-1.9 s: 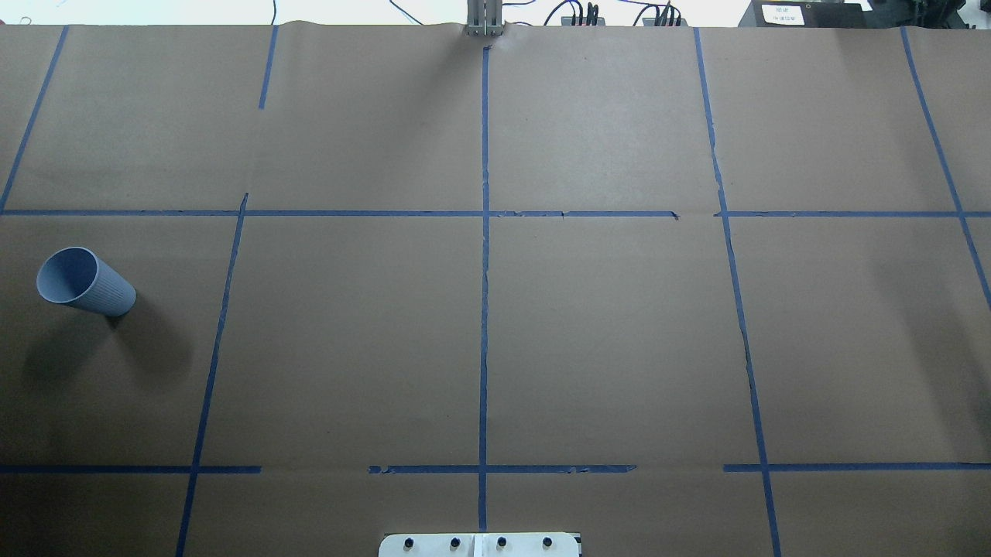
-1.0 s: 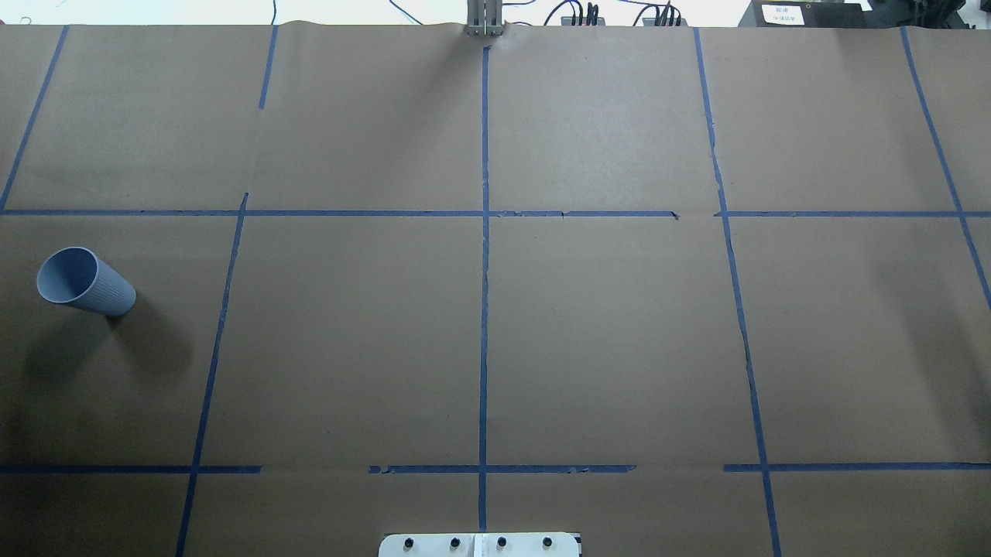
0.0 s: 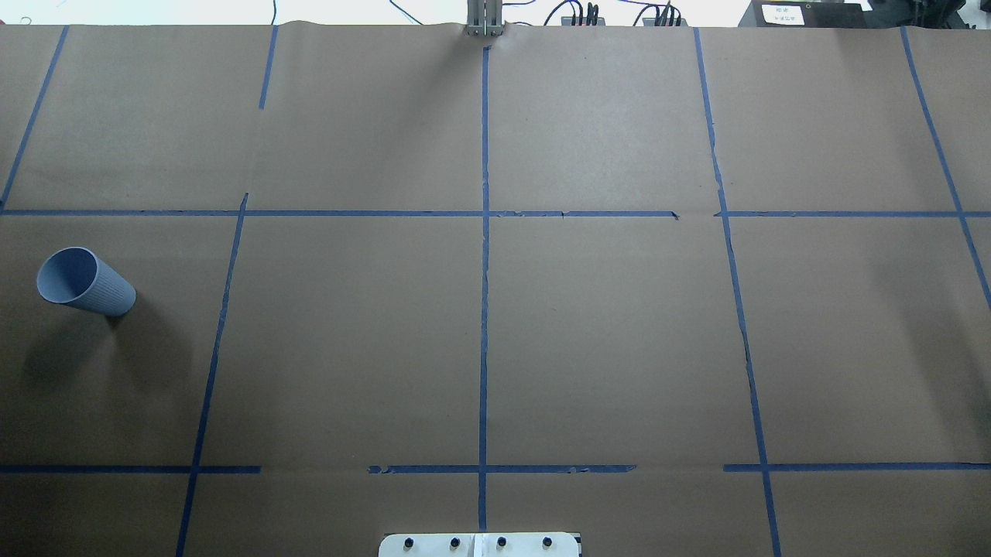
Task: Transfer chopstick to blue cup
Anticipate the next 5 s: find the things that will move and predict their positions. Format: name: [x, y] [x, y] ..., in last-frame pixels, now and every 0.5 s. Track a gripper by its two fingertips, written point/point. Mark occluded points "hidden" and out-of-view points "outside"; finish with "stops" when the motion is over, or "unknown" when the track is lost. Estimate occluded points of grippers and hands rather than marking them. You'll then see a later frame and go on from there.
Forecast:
blue cup: [87, 282] [87, 282] [87, 282] [96, 273] [171, 237] [293, 224] [429, 236] [485, 251] stops
robot's left gripper: outside/[2, 214] [11, 264]/[66, 268] [33, 277]/[77, 278] [67, 278]/[70, 278] [123, 230]/[126, 230] [300, 239]/[304, 239] [430, 240]/[433, 240] [461, 256]/[464, 256] [455, 259]/[475, 255] [399, 245]/[459, 238] [198, 184]/[255, 195]

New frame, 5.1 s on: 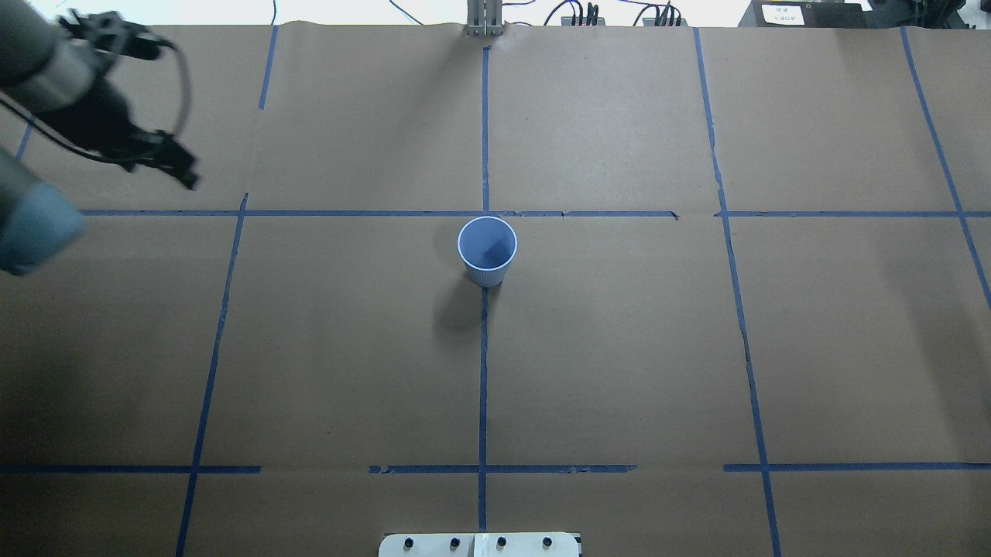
robot's left gripper: [142, 173]/[197, 188] outside outside outside outside outside outside outside outside outside outside

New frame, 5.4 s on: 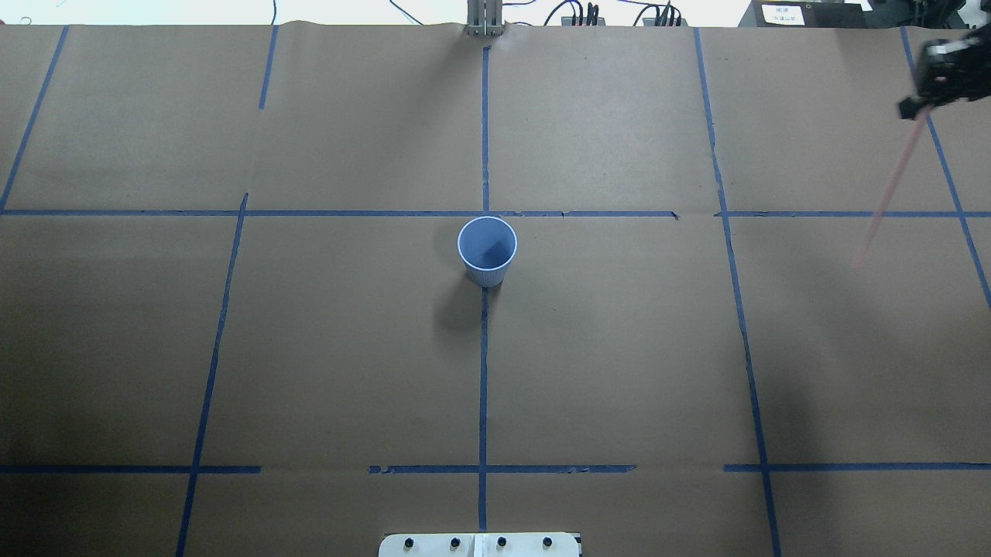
pink chopstick: [892, 187] [717, 174] [550, 162] [504, 174] [505, 193] [506, 201] [507, 209] stops
robot's right gripper: [907, 116]/[913, 117] [713, 120]/[720, 123] [579, 109]/[585, 113] [540, 124]/[545, 128] [542, 144]/[547, 148] [543, 164]/[548, 168] [530, 161]/[556, 179] [527, 133]/[585, 166] [635, 109]/[700, 128] [783, 102]/[847, 107] [947, 140]/outside

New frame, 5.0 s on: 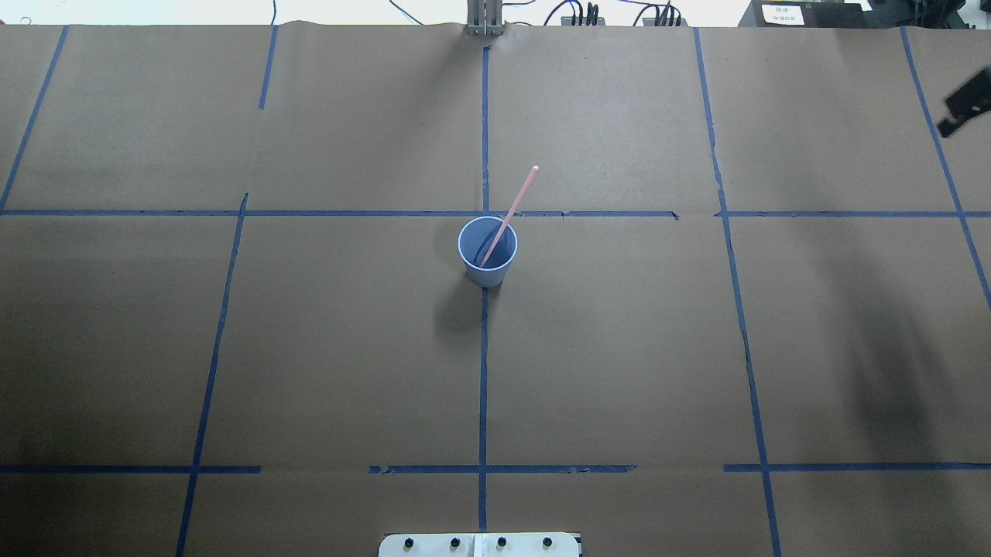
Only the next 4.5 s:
robot's right gripper: [938, 137]/outside outside outside outside stops

